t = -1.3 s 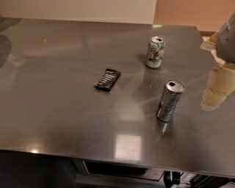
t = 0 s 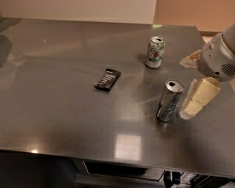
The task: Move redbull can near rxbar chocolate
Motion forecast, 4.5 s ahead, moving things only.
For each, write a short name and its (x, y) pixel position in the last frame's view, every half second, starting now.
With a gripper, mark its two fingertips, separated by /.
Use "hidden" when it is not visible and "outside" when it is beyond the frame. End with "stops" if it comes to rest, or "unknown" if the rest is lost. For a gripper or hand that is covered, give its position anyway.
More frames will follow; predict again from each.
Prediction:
silver and blue Red Bull can: (170, 101) (169, 100) (168, 100) (165, 97) (153, 85) (140, 75) (130, 71) (123, 71) (121, 73) (124, 75)
robot gripper: (184, 116)/(181, 62) (176, 111)/(175, 70) (168, 106)/(168, 78) (159, 100)/(161, 80) (148, 86)/(151, 68) (135, 75)/(139, 57) (124, 70)/(128, 54) (116, 71)/(120, 54) (114, 73)/(118, 56) (115, 79)/(119, 53)

